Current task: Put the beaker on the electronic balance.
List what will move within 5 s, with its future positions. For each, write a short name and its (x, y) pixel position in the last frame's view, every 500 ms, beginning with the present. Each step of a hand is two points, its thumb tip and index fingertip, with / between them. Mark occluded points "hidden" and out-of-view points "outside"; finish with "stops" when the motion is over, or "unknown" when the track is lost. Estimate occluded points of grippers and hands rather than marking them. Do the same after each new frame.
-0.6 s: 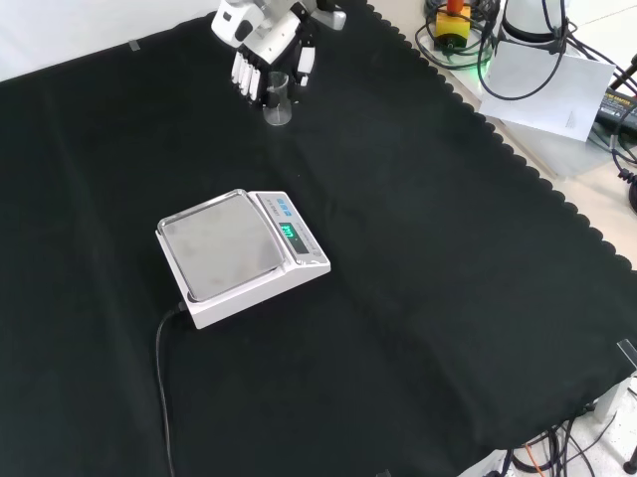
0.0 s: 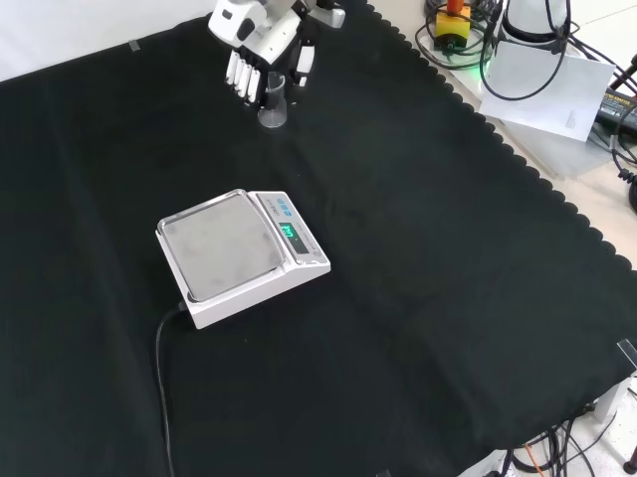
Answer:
clear glass beaker: (273, 100) (257, 120) (242, 140) (236, 159) (236, 176) (234, 192) (236, 201) (239, 203) (234, 209) (241, 208) (239, 206)
five-fingered robot hand: (290, 93)/(270, 100) (275, 113)/(256, 121) (260, 133)/(242, 143) (254, 152)/(237, 162) (255, 169)/(238, 179) (253, 184)/(237, 195) (255, 192)/(239, 205) (257, 194)/(242, 207) (251, 201)/(235, 212) (262, 205)/(235, 236) (263, 194)/(210, 228)

